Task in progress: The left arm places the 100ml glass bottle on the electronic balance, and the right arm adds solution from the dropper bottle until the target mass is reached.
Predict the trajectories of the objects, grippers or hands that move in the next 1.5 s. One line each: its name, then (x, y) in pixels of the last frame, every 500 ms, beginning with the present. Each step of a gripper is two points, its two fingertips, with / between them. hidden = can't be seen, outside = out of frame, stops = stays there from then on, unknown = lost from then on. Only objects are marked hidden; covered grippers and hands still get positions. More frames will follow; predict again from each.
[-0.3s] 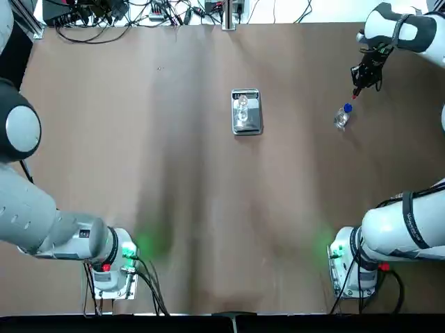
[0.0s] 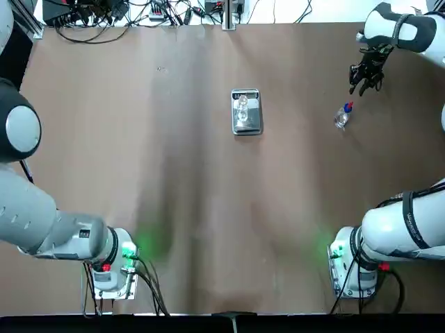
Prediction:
right gripper: (351, 94)/(361, 95) (350, 88)/(364, 90) (349, 59)/(368, 61) (354, 34)/(379, 34)

